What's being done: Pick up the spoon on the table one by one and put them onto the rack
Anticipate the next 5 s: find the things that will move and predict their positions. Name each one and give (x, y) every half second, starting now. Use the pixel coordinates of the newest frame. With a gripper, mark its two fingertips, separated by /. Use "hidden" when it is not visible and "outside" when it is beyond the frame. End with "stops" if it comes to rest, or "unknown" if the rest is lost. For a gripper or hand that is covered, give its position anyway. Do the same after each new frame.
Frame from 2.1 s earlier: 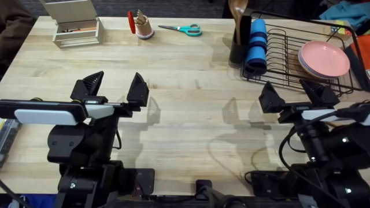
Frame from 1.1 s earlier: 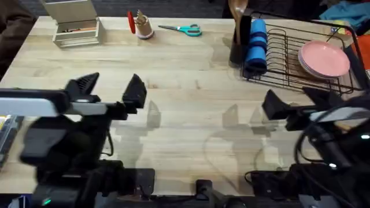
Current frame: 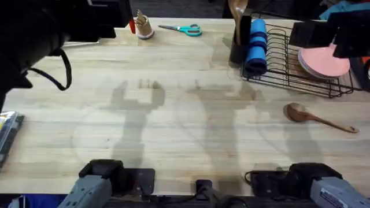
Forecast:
robot's left gripper: (71, 0)/(116, 1) (71, 1)/(117, 1) (71, 1)/(117, 1) (71, 1)/(117, 1) (71, 1)/(117, 1) (71, 1)/(117, 1) (75, 4)/(119, 4) (75, 4)/(119, 4) (76, 7)/(120, 7) (78, 11)/(121, 12) (78, 11)/(121, 12)
robot's right gripper: (297, 28)/(338, 27) (308, 55)/(349, 56) (328, 84)/outside (334, 106)/outside (328, 114)/(361, 99) (333, 116)/(360, 102) (317, 121)/(341, 108) (307, 125)/(328, 112) (307, 125)/(328, 113) (307, 125)/(326, 113) (312, 122)/(319, 118)

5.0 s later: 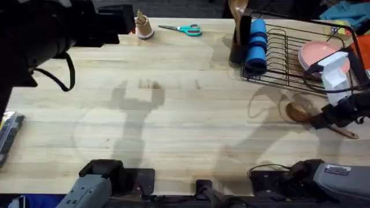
wooden spoon: (317, 120) (318, 120) (311, 119) (305, 117) (285, 104) (261, 87) (237, 70) (236, 25) (237, 12) (237, 15) (237, 21)
robot's right gripper: (312, 122)/(319, 118) (316, 119)/(317, 118) (316, 118)/(316, 118) (304, 115)/(304, 115) (284, 110)/(284, 110) (251, 107)/(251, 107) (236, 72)/(236, 72) (230, 18)/(230, 18) outside (228, 3)/(228, 3) (234, 23)/(235, 23)

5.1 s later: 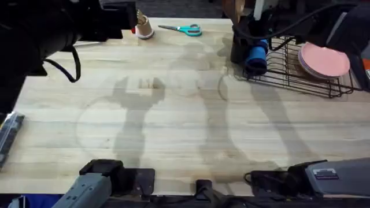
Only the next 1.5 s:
robot's right gripper: (236, 24)/(236, 24) (234, 27)/(240, 22) (227, 29)/(249, 10) (237, 28)/(262, 8)

